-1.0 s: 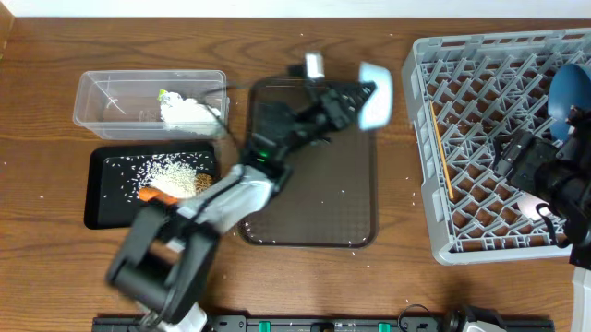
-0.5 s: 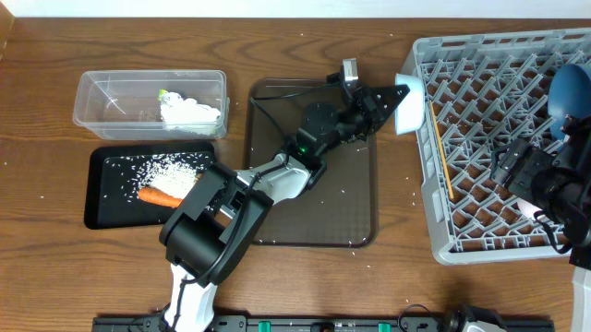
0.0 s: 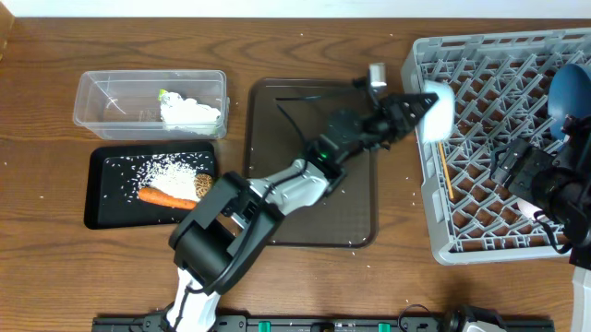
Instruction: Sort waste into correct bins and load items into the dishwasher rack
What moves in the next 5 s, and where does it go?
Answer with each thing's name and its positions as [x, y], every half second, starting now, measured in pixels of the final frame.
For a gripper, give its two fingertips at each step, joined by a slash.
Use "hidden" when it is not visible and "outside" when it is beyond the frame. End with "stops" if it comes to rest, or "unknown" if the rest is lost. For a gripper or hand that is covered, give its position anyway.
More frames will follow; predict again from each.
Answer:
light blue bowl: [437, 112] [454, 123] [453, 139] [446, 136] [440, 133] stops
robot's left gripper: [440, 97]/[440, 97] [457, 107]/[457, 106] [453, 120]/[456, 116] [407, 94]/[417, 73] [349, 75]/[363, 54] [222, 99]/[268, 91] [108, 172]/[169, 154] [102, 174]/[163, 154] stops
robot's right gripper: [496, 153]/[539, 177] [494, 157]/[537, 182] [492, 161]/[536, 185] [493, 160]/[537, 183] [494, 158]/[537, 181] [482, 150]/[535, 152] [460, 184]/[514, 184] [460, 190]/[505, 204] [467, 183]/[533, 174] [434, 196]/[489, 185] [423, 195]/[474, 185]

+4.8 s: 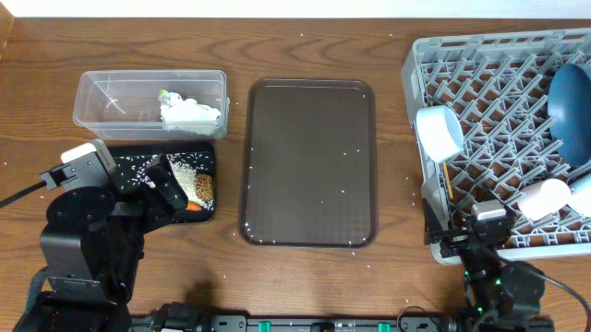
robot's left gripper: [101, 174]/[162, 154] [101, 174]/[162, 154] [101, 174]/[162, 154] [101, 178]/[162, 158] [120, 141]/[185, 140] [139, 173]/[199, 175] [161, 184]/[213, 186] [172, 186]/[220, 188] stops

